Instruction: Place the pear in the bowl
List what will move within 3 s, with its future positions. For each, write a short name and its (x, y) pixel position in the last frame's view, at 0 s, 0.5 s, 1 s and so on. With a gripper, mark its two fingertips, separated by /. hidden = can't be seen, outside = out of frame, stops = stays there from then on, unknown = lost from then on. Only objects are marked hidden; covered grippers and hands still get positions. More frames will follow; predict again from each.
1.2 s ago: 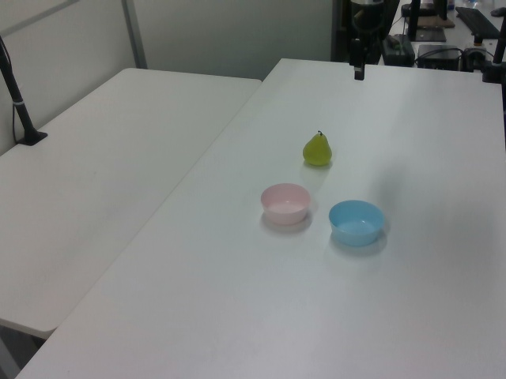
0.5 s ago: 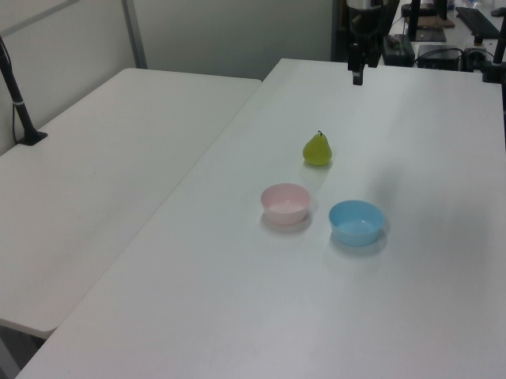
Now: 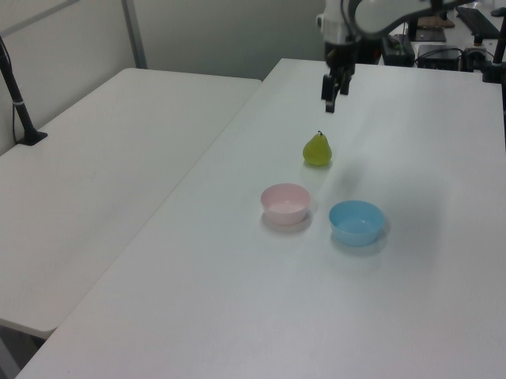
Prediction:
green pear: (317, 151) (317, 151) (316, 149) (311, 135) (288, 139) (284, 176) (283, 198)
gripper: (344, 95)/(331, 111) (328, 134)/(318, 152) (323, 146)/(316, 162) (317, 133)/(310, 146) (295, 129)/(287, 141) (290, 174)/(282, 189) (292, 185)/(284, 204)

